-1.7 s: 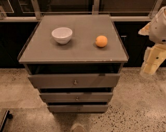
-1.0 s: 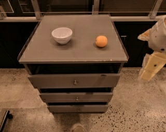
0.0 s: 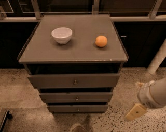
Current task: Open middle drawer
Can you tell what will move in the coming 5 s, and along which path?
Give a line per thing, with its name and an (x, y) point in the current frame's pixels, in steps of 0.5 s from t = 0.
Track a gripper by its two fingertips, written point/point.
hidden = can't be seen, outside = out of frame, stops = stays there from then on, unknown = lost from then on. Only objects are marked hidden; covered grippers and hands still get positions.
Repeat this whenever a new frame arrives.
robot gripper: (125, 119)/(136, 84) (122, 121)/(133, 92) (122, 115)/(128, 100) (124, 110)/(126, 104) (123, 108)/(124, 105) (122, 107)/(123, 104) (120, 106)/(121, 104) (120, 104)/(121, 101) (116, 103)/(117, 101) (111, 103)/(112, 100) (102, 100)/(103, 97)

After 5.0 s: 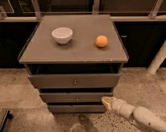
robot gripper: (102, 100)/(103, 97) (101, 100)/(102, 98) (99, 99)/(100, 97) (97, 97)/(98, 95) (95, 94)/(96, 92) (95, 91)/(96, 89) (95, 88)/(97, 86) stops

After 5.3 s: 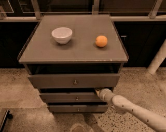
gray middle drawer: (76, 96) (76, 97) (76, 98) (76, 99) (76, 100) stops
robot gripper: (94, 88)/(96, 87) (95, 90)/(96, 88) (95, 92)/(96, 90) (96, 94)/(97, 93) (97, 98)/(98, 96) (98, 101)/(99, 99) (96, 104)/(97, 102) (98, 102)/(99, 100) (98, 101)/(99, 98) (98, 99)/(99, 97) (98, 97)/(98, 95)

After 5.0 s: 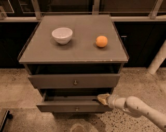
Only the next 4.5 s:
gray middle drawer: (76, 101) (76, 101) (76, 101) (76, 102) (75, 103) (75, 106) (75, 108) stops
robot gripper: (98, 97)/(98, 95) (97, 98)/(98, 96) (97, 98)/(98, 96) (97, 99)/(97, 97) (96, 102)/(97, 99) (97, 107)/(98, 105) (98, 111)/(99, 109) (100, 112)/(101, 110) (102, 111)/(103, 109) (103, 112)/(104, 109)

